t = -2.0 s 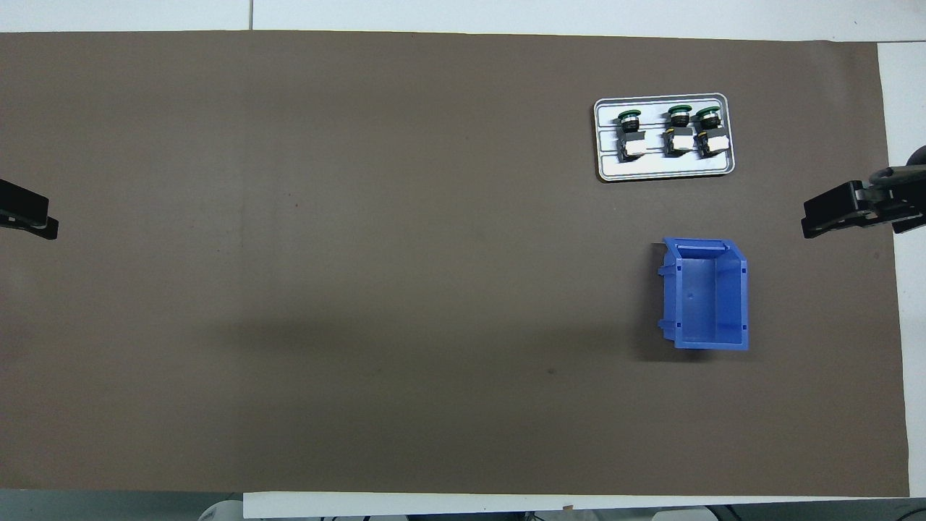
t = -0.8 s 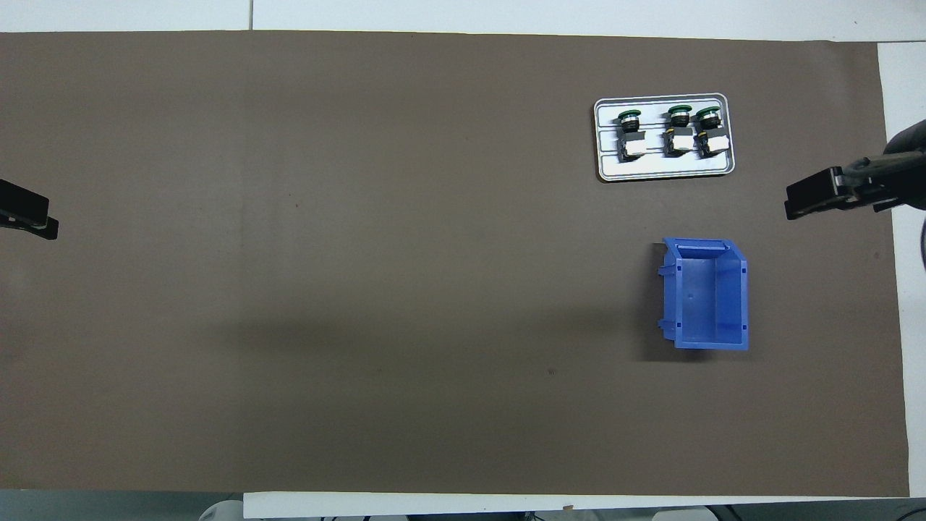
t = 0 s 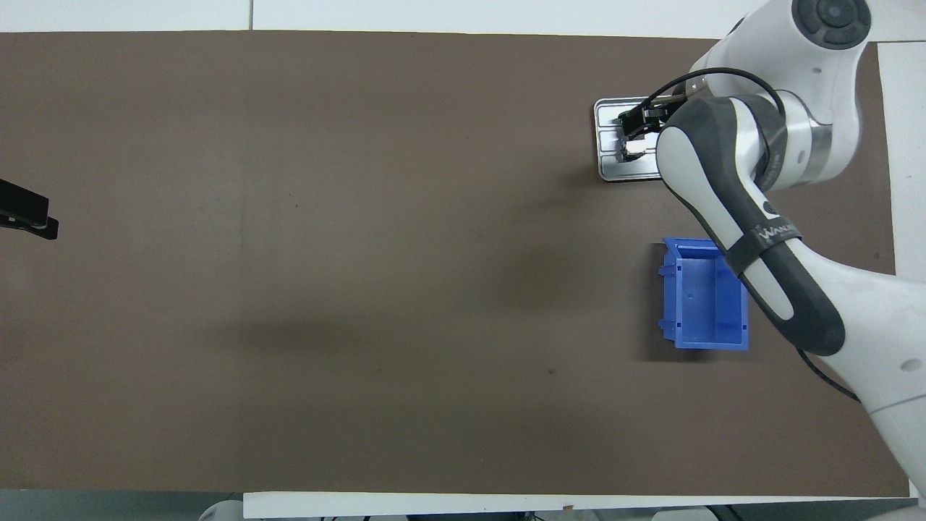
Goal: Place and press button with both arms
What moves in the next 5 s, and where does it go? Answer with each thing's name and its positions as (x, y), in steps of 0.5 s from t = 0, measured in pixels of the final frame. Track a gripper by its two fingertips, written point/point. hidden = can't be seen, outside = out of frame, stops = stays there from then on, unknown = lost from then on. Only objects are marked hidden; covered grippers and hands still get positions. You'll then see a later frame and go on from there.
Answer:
green-capped push button: (631, 135) (631, 135) (631, 135) (636, 131) hidden hidden hidden hidden hidden (449, 260) (449, 260)
robot's left gripper: (45, 230)/outside (45, 230)/outside (45, 230)/outside (45, 230)/outside (45, 230)/outside (46, 230)/outside (44, 230)/outside (44, 230)/outside (44, 230)/outside (51, 227)/outside (147, 219)/(74, 258)
robot's right gripper: (683, 125)/(630, 133) (657, 129)/(609, 135) (642, 143)/(613, 147) (650, 148)/(628, 150) (567, 191)/(543, 186) (483, 249)/(464, 233) (447, 261)/(440, 239) (438, 267)/(435, 246) (439, 274)/(435, 226) (545, 222)/(527, 161) (737, 221)/(679, 170)

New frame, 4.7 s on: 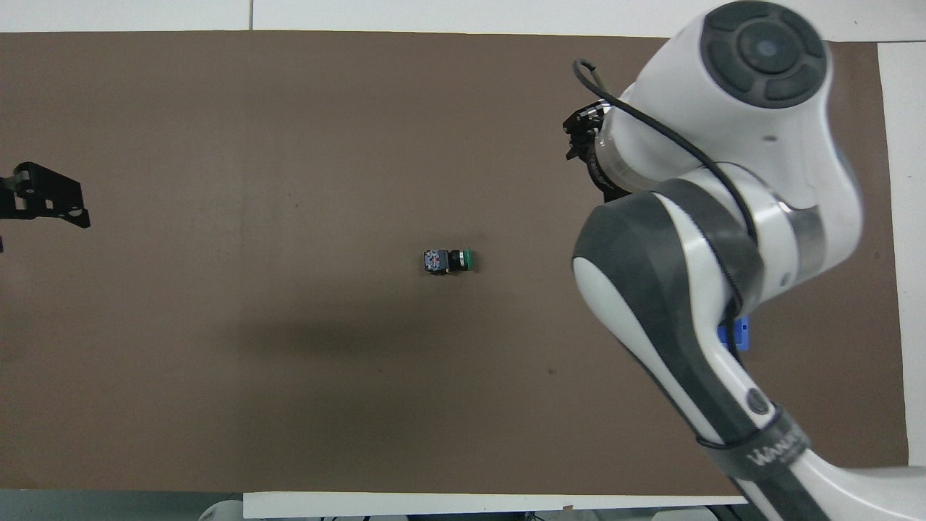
green-capped push button: (449, 260) (449, 260) (449, 260) (449, 260) (449, 260) (449, 260) hidden hidden hidden hidden (425, 246)
robot's left gripper: (78, 219)/outside (209, 216)/(149, 263) (318, 214)/(289, 273) (392, 217)/(387, 275) (435, 235)/(437, 287) (440, 227)/(446, 278) (450, 235)/(454, 283) (455, 241)/(458, 276) (459, 250)/(461, 268) (457, 245)/(458, 263) (427, 227)/(427, 246)
robot's right gripper: (609, 219)/(578, 158) (816, 220)/(746, 177) (913, 208)/(832, 199) (904, 212)/(821, 213) (911, 220)/(829, 223) stops

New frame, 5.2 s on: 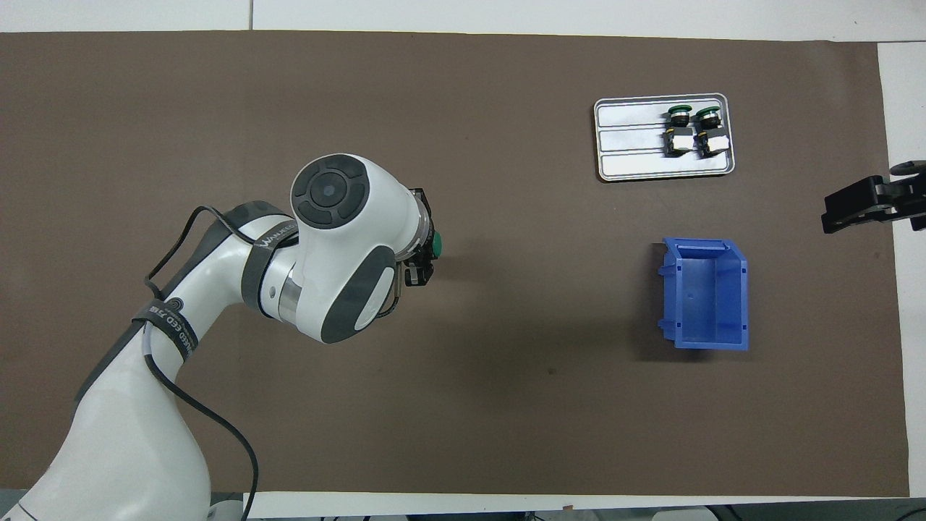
green-capped push button: (425, 246) (442, 230) (452, 233) (448, 232) (413, 228) (416, 232) (419, 236) (421, 239) stops
robot's left gripper: (427, 235)/(428, 254) (444, 219)/(446, 238) (452, 220)/(454, 239) (457, 223)/(460, 242) (412, 211)/(416, 230) (420, 223)/(424, 242) (420, 221)/(425, 239) (423, 225)/(428, 243) (425, 227)/(429, 245) stops

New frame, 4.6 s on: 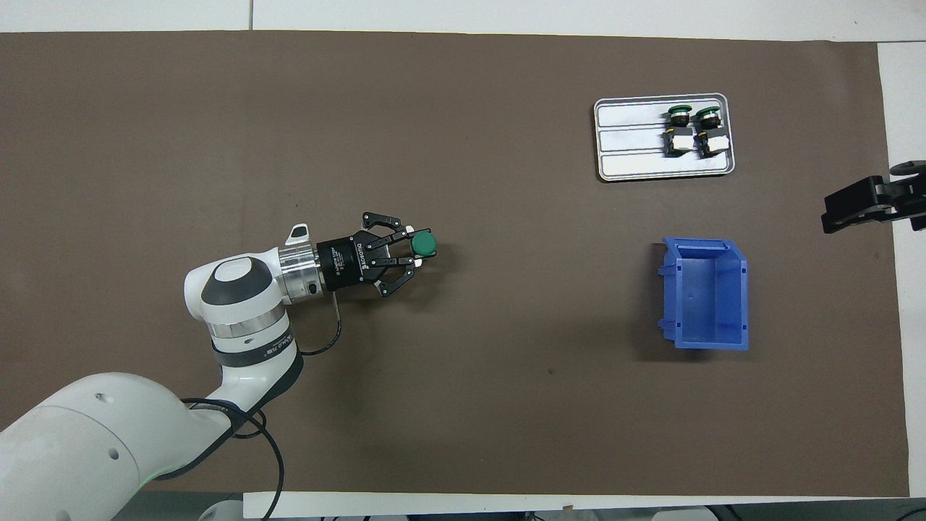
robot's left gripper: (426, 230)/(431, 249) (422, 225)/(430, 252) (415, 216)/(426, 254) (402, 205)/(419, 255) (396, 199)/(417, 250) (390, 196)/(401, 251) (373, 190)/(375, 245) (381, 204)/(360, 253) (366, 201)/(327, 235) (393, 213)/(368, 227) (414, 223)/(405, 227)

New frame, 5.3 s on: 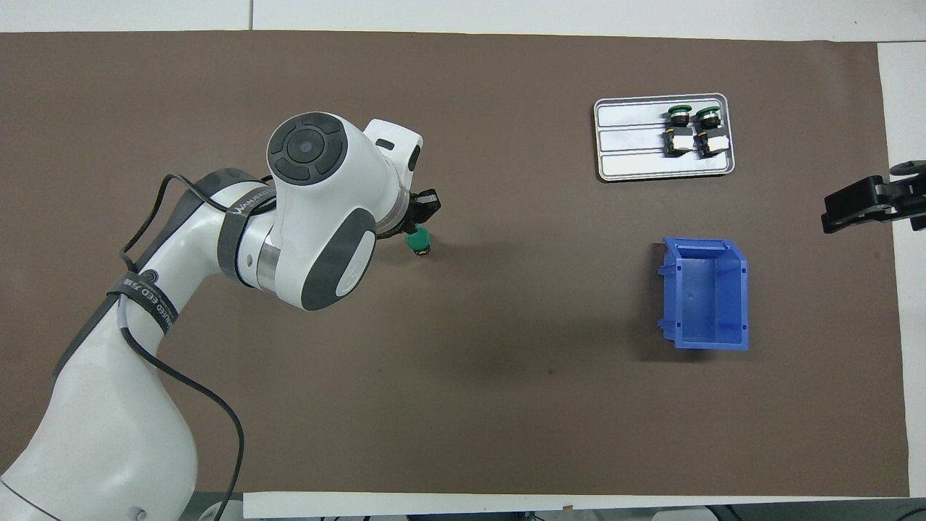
robot's left gripper: (410, 225)/(409, 225) (412, 229)/(411, 229) (415, 229)/(414, 230) (413, 230)/(412, 231) (405, 221)/(398, 224) (320, 173)/(279, 196) (192, 183)/(130, 205) (105, 223)/(32, 239) (56, 222)/outside stops
robot's right gripper: (912, 221)/(829, 224) (912, 221)/(829, 224) (912, 221)/(829, 224) (912, 221)/(829, 224) (914, 221)/(831, 223) (818, 210)/(739, 217) (561, 225)/(487, 224) (425, 248)/(368, 248) (433, 243)/(382, 246) (430, 251)/(393, 256) (445, 236)/(429, 238)

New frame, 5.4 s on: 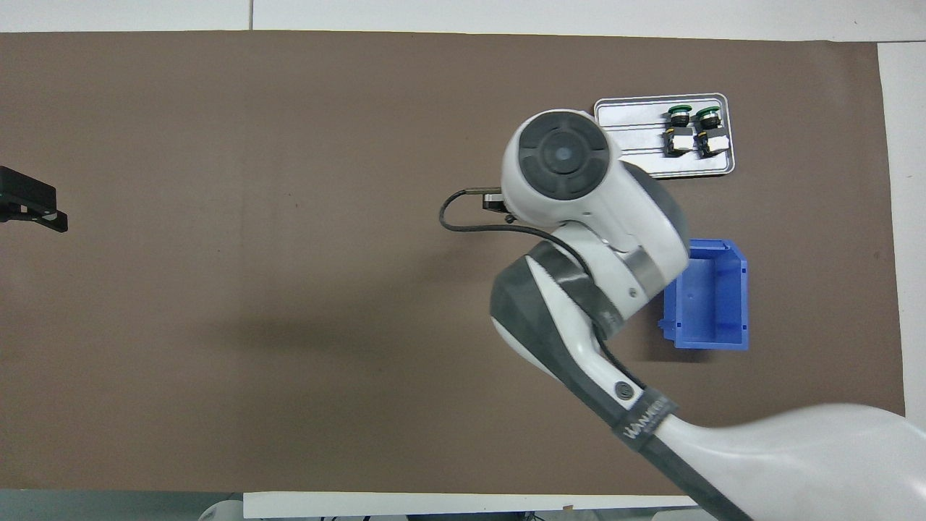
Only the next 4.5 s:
green-capped push button: hidden (712, 226) (735, 252) (721, 261) (707, 269) stops
robot's right gripper: (546, 209)/(528, 208) (717, 254)/(698, 253) (730, 276)/(714, 274) (717, 288)/(701, 287) (707, 289)/(696, 288) (713, 292)/(694, 290) (790, 265)/(734, 261) (913, 220)/(828, 218) outside/(843, 207) outside/(845, 211)

